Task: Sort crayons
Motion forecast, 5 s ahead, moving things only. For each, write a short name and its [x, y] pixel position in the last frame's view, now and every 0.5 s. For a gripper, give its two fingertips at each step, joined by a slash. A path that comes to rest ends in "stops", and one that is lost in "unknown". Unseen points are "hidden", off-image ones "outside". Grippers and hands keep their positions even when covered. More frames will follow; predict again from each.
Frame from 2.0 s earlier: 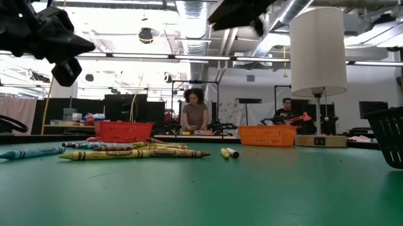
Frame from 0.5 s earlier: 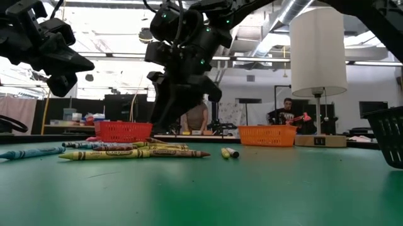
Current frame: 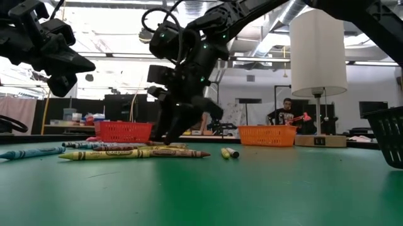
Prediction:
red-brown crayon: [159, 143] [164, 144] [166, 145] [147, 113] [135, 94] hidden hidden hidden hidden hidden hidden
red-brown crayon: [150, 145] [142, 145] [137, 141] stops
robot's right gripper: [165, 145]/[156, 139] [169, 150]/[164, 147] [169, 149]/[168, 148] [155, 121]/[155, 121] [138, 83]/[138, 83] [129, 91]/[129, 91] [136, 98]/[137, 98] [131, 95]/[135, 96] [108, 91]/[111, 92] [94, 113]/[97, 113] [92, 133]/[95, 132]

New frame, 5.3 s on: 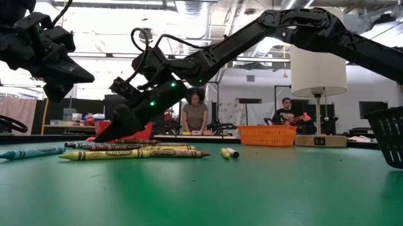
red-brown crayon: [138, 141] [149, 143] [158, 145] [160, 146] [160, 146] [164, 146] [169, 146] [176, 147] [183, 148] stops
black crayon: [89, 145] [112, 145] [115, 145] [115, 145] [115, 145] [118, 146] [120, 146] [163, 101] [216, 45] hidden hidden
blue crayon: [101, 146] [106, 147] [106, 147] [106, 147] [106, 147] [119, 147] [124, 147] [129, 148] [135, 148] stops
yellow crayon: [166, 149] [166, 149] [166, 149] [166, 149] [166, 149] [166, 149] [166, 149] [175, 151] [186, 152] [190, 153] [190, 153]
robot's left gripper: [92, 81]/[92, 81] [90, 85]/[90, 85] [89, 87]/[89, 87] stops
robot's right gripper: [98, 144]/[101, 142] [99, 121]/[101, 121] [121, 129]/[125, 129] [118, 130]/[126, 132] [118, 131]/[126, 133] [116, 146]/[124, 147] [123, 148]/[124, 148] [132, 99]/[132, 99] [193, 52]/[193, 52] outside outside

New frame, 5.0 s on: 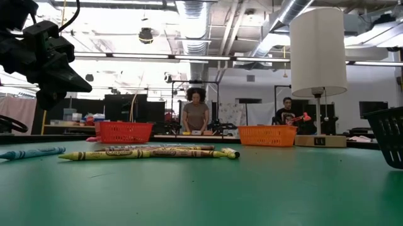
black crayon: [233, 153] [233, 153] [233, 153] [233, 153] [233, 153] [233, 153] [233, 153] [236, 152] [244, 152] stops
yellow crayon: [229, 153] [229, 153] [229, 153] [229, 153] [229, 153] [229, 153] [229, 153] [233, 153] [245, 153] [242, 153] [238, 154]
robot's right gripper: outside outside outside outside outside [296, 43]/[298, 55] [232, 109]/[239, 115] [225, 147]/[233, 148] [234, 152]/[243, 153] [233, 122]/[239, 124] [244, 147]/[250, 148]

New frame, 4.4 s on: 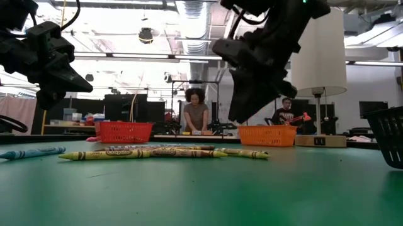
black crayon: [243, 153] [244, 153] [244, 153] [243, 153] [240, 153] [250, 142] [304, 86] hidden hidden hidden hidden
yellow crayon: [242, 153] [239, 154] [238, 154] [241, 153] [236, 154] [229, 154] stops
robot's right gripper: [232, 121]/[239, 123] [239, 142]/[245, 144] [245, 150]/[251, 151] [232, 146]/[238, 147] [236, 157]/[242, 158] [242, 150]/[242, 150] [283, 82]/[283, 82] outside outside outside [358, 57]/[352, 69]

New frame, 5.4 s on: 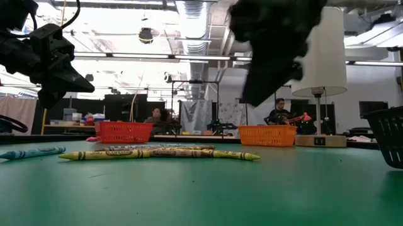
yellow crayon: [229, 154] [230, 154] [231, 154] [232, 154] [238, 122] hidden hidden hidden hidden hidden hidden
robot's right gripper: [247, 99]/[252, 105] [214, 131]/[221, 134] [213, 151]/[220, 152] [217, 159]/[222, 159] [221, 133]/[221, 133] [302, 10]/[302, 10] outside outside outside [308, 25]/[306, 39] [196, 95]/[201, 101]

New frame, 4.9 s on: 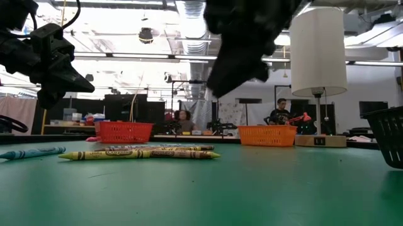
yellow crayon: [184, 154] [184, 154] [184, 154] [184, 154] [185, 154] [221, 102] [256, 49] [285, 6] hidden hidden hidden
robot's right gripper: [210, 87]/[214, 94] [177, 123]/[183, 126] [180, 144]/[186, 145] [181, 145]/[187, 146] [183, 151]/[188, 151] [194, 159]/[195, 159] [200, 108]/[200, 108] outside outside outside outside

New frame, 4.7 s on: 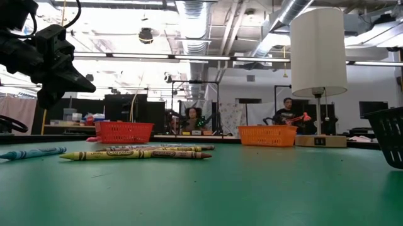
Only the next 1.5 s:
robot's right gripper: outside outside [305, 4]/[298, 17] [197, 62]/[195, 64]

